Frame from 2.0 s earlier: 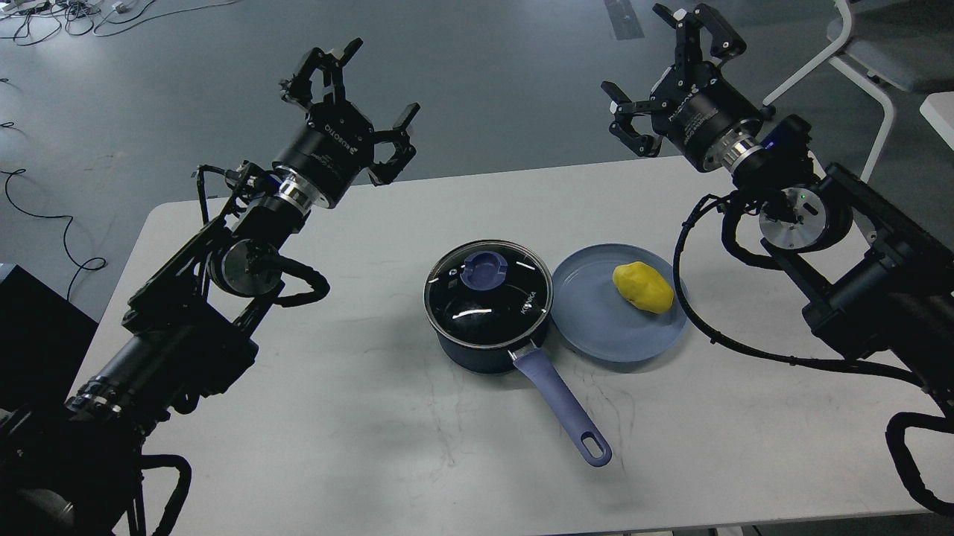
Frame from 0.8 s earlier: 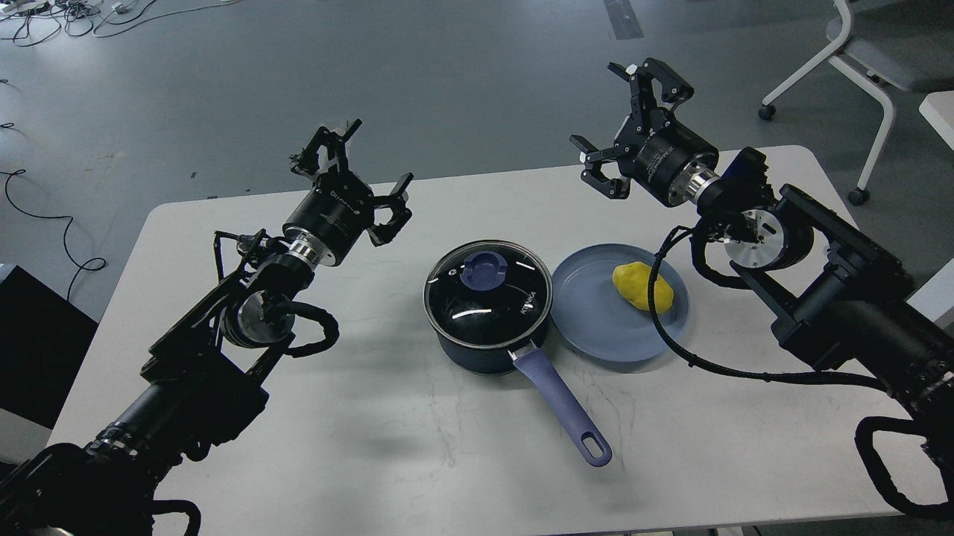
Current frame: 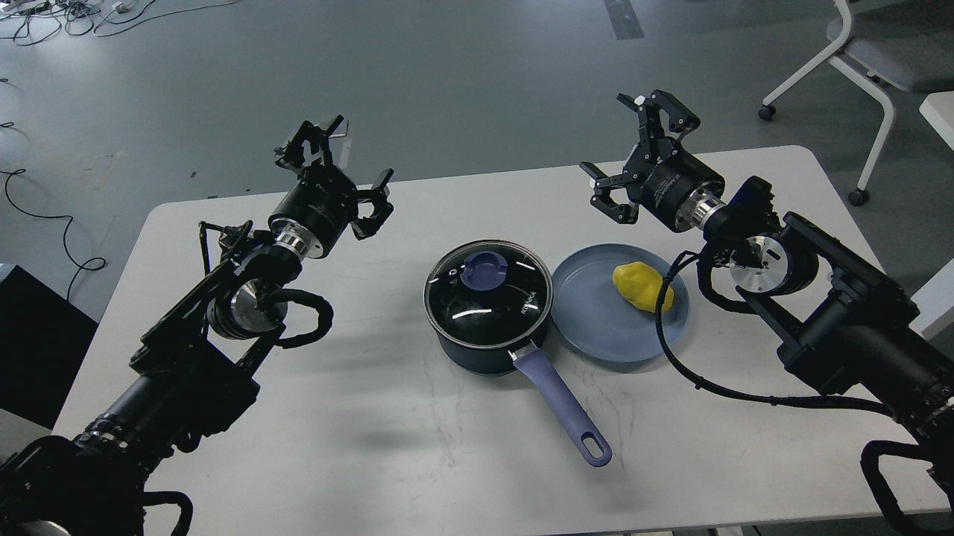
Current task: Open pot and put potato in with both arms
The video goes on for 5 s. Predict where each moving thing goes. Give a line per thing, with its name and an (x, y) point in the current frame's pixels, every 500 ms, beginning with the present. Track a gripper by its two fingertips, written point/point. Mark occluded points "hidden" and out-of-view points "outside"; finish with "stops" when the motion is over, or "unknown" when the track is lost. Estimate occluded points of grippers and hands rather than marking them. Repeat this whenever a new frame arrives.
robot's left gripper: (339, 117)/(387, 165) (346, 63)/(343, 109) (517, 185)/(474, 160) (539, 250)/(503, 200) (526, 271)/(490, 225) (522, 287)/(487, 243) (524, 293)/(489, 248) (518, 293)/(483, 250) (512, 298)/(486, 265) (501, 296)/(479, 269) (509, 293)/(491, 271)
robot's right gripper: (616, 95)/(581, 158) (681, 87)/(641, 149) (744, 73)/(701, 137) (759, 72)/(715, 135) (757, 79)/(715, 142) (757, 81)/(716, 144) (758, 83)/(717, 146) (761, 82)/(719, 144) (764, 88)/(724, 149) (765, 92)/(725, 153) (769, 97)/(730, 157)

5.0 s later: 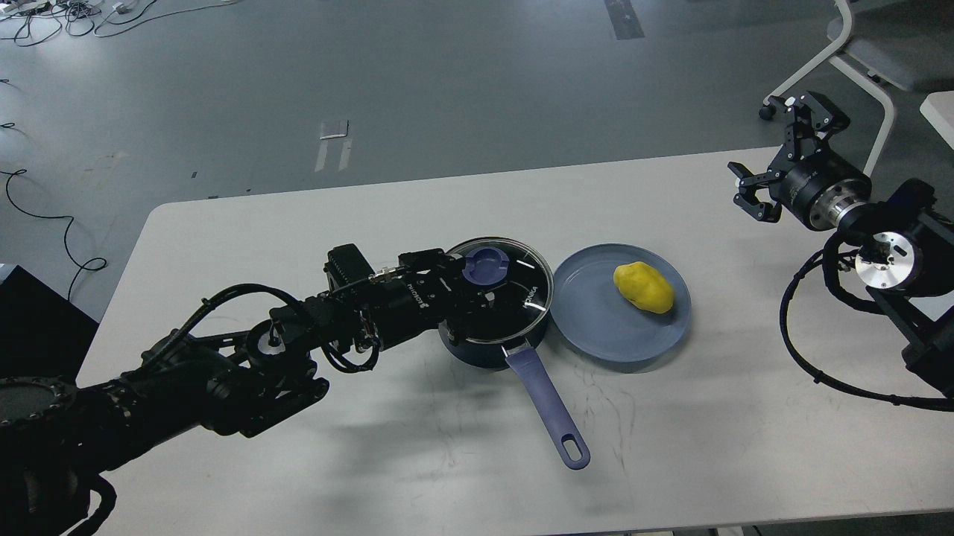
glass lid with blue knob: (490, 289) (490, 281) (431, 235) (372, 250) (337, 287) (326, 311) (326, 324) stops
robot's left gripper: (509, 293)/(491, 271) (510, 280)/(490, 260) (449, 229)/(428, 215) (334, 240)/(312, 232) (333, 280)/(310, 274) (346, 301)/(312, 292) (347, 318)/(304, 307) (346, 257)/(305, 252) (329, 84)/(311, 120) (381, 88)/(386, 151) (371, 90)/(378, 152)
robot's right gripper: (769, 97)/(730, 158) (761, 105)/(724, 165) (754, 99)/(717, 160) (750, 106)/(714, 166) (743, 113)/(710, 172) (746, 116)/(713, 175) (747, 118)/(714, 178) (735, 105)/(707, 166) (659, 106)/(662, 157) (622, 243)/(659, 236) (634, 288)/(670, 269)

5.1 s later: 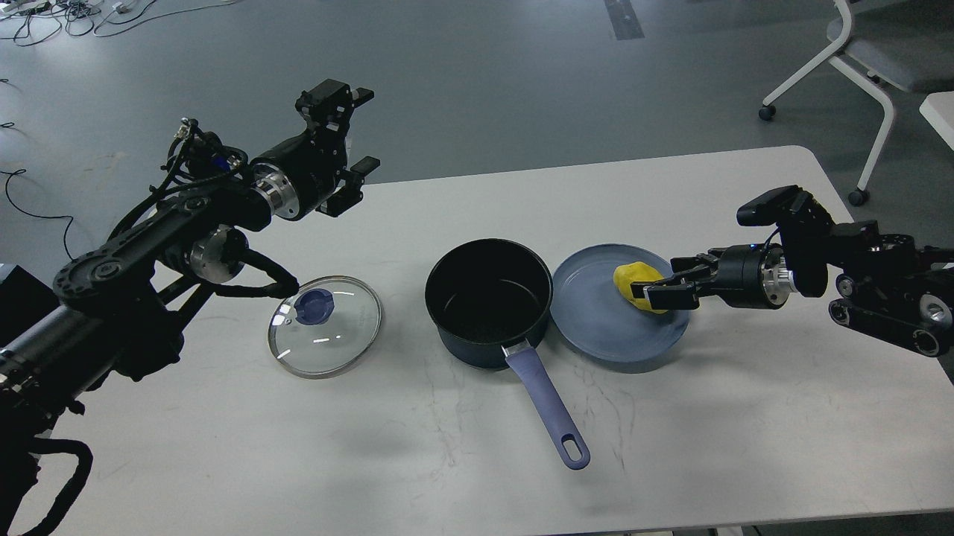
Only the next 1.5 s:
yellow potato: (644, 287) (632, 277) (565, 284) (506, 295)
robot's right gripper: (633, 293)/(668, 273) (615, 286)/(628, 276) (524, 244)/(536, 233) (469, 290)/(500, 250)

